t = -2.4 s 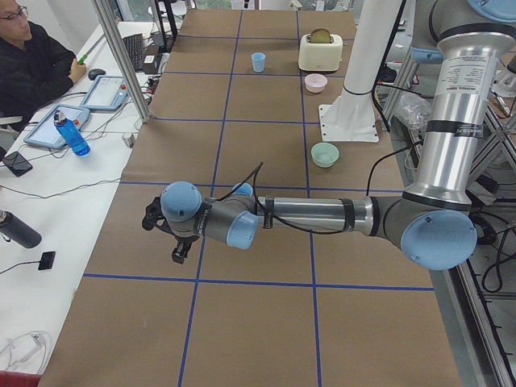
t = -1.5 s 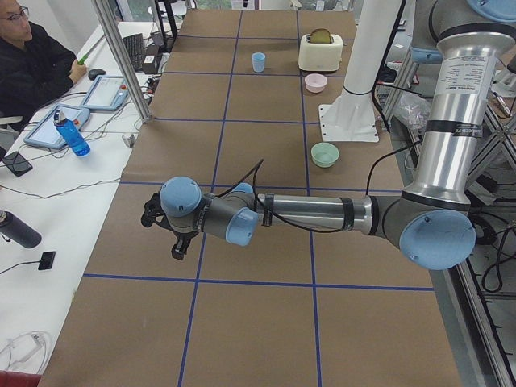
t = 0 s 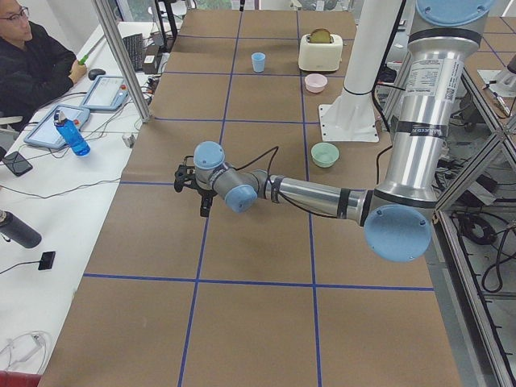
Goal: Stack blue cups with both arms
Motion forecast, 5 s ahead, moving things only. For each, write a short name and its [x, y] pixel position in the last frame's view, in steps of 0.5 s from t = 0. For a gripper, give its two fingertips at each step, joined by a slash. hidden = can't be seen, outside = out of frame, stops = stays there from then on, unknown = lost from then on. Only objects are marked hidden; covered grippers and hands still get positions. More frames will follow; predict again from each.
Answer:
light blue cup: hidden [243, 196] [243, 196] [243, 196] [243, 196] [242, 183] [240, 150] [238, 122] [240, 115] [241, 109] [242, 106]
left gripper: [204, 217]/[206, 211] [226, 205]/[227, 200] [234, 209]/[235, 202] [238, 210]/[239, 203] [240, 207]/[241, 201] [241, 192]/[241, 186] [240, 157]/[240, 152] [239, 128]/[240, 123] [241, 121]/[242, 116] [243, 114]/[243, 110] [244, 112]/[244, 108]
right gripper: [241, 11]/[242, 10] [241, 11]/[242, 10] [241, 11]/[242, 10] [241, 11]/[242, 10] [241, 11]/[242, 10] [242, 14]/[242, 12] [243, 21]/[243, 19] [244, 29]/[245, 26] [247, 38]/[248, 36] [251, 46]/[251, 43] [254, 50]/[255, 47]

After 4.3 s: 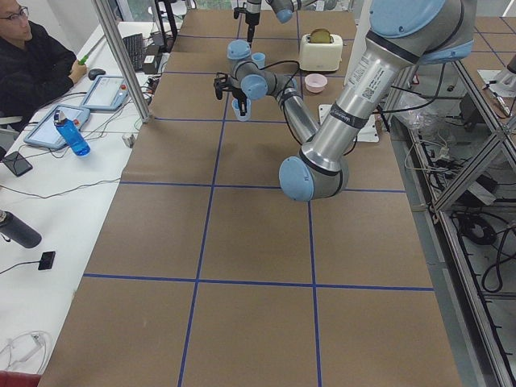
light blue cup: [241, 110] [242, 107] [242, 106] [242, 106] [241, 106] [241, 106] [243, 108] [247, 111] [250, 112] [253, 113] [254, 114]
light blue cup: [258, 62] [258, 62] [258, 62] [258, 62] [256, 61] [254, 61] [247, 58] [238, 55] [236, 55] stops
left gripper: [243, 115]/[243, 111] [243, 112]/[243, 108] [244, 112]/[244, 108] [243, 112]/[243, 108] [243, 112]/[243, 108] [242, 111]/[242, 107] [244, 113]/[244, 109] [248, 116]/[248, 112] [251, 117]/[251, 113] [254, 118]/[254, 114] [255, 120]/[255, 115]
right gripper: [249, 45]/[250, 42] [254, 49]/[254, 46] [256, 53]/[256, 49] [258, 56]/[258, 53] [256, 56]/[256, 53] [254, 55]/[255, 53] [247, 52]/[248, 50] [238, 48]/[239, 47] [237, 48]/[237, 46] stops

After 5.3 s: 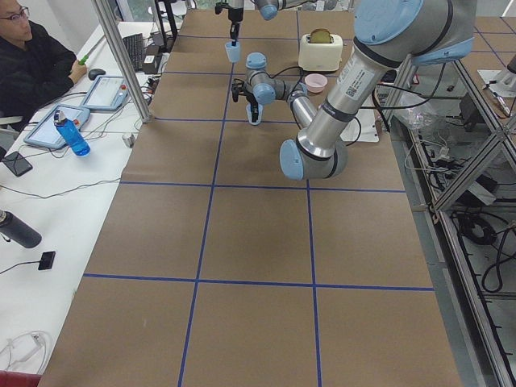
light blue cup: [233, 52] [229, 52] [232, 63] [237, 75] [241, 85] [246, 90] [250, 96] [252, 100] [253, 104] [254, 107] [254, 110]
left gripper: [255, 122]/[255, 115] [242, 123]/[242, 118] [217, 152]/[218, 147] [190, 183]/[192, 178] [170, 211]/[172, 206] [171, 227]/[173, 222] [172, 238]/[174, 233] stops
right gripper: [234, 46]/[234, 44] [229, 46]/[230, 44] [233, 57]/[234, 54] [238, 68]/[239, 66] [243, 79]/[244, 76] [248, 84]/[249, 82] [252, 88]/[253, 86] [253, 90]/[254, 88] [254, 92]/[255, 89] [251, 88]/[252, 85] [241, 72]/[242, 69]

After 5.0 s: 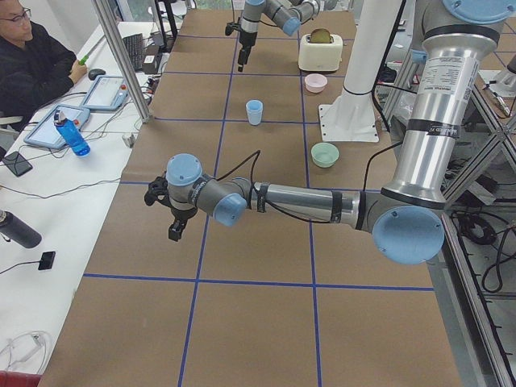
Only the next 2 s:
right gripper: [240, 72]/[241, 69] [234, 45]/[235, 42] [234, 26]/[235, 23] [235, 22]/[236, 19] [237, 18]/[237, 15]

